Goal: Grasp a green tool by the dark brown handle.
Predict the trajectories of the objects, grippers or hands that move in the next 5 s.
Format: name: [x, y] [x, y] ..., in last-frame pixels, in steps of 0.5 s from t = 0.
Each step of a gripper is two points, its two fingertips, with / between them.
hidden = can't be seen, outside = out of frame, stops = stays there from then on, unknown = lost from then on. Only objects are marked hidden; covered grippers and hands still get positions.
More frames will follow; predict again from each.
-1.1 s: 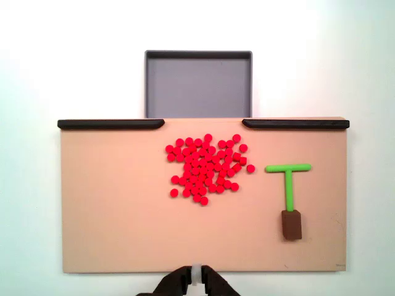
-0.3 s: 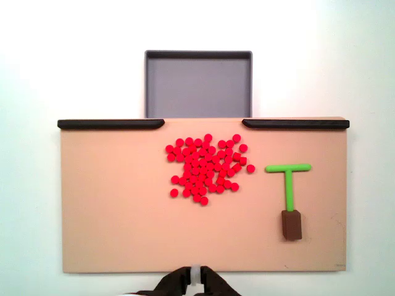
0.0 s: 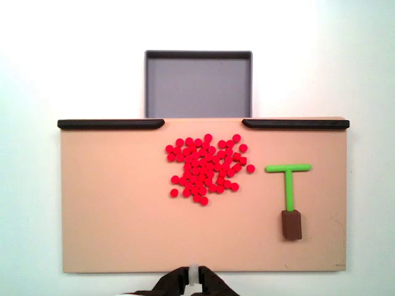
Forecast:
black robot gripper: [189, 268]/[198, 267] [188, 268]/[197, 267] [190, 268]/[199, 267] [231, 249]/[240, 249] [274, 238]/[283, 239] [293, 239]/[308, 239] [269, 235]/[312, 233] [270, 228]/[314, 226] [273, 224]/[308, 223] [275, 222]/[307, 222] [278, 221]/[306, 221]

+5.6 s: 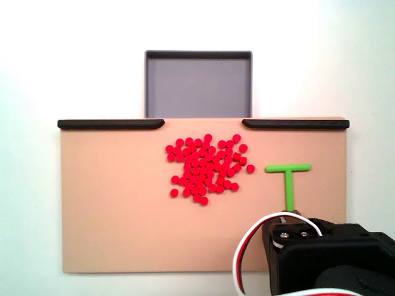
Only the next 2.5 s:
green T-shaped tool with brown handle: [289, 202] [287, 201] [272, 217] [252, 237] [188, 244] [192, 245]
black robot gripper: [281, 220]/[305, 220] [280, 218]/[302, 219] [262, 235]/[285, 237] [240, 257]/[265, 259] [173, 264]/[198, 266] [178, 264]/[202, 267]

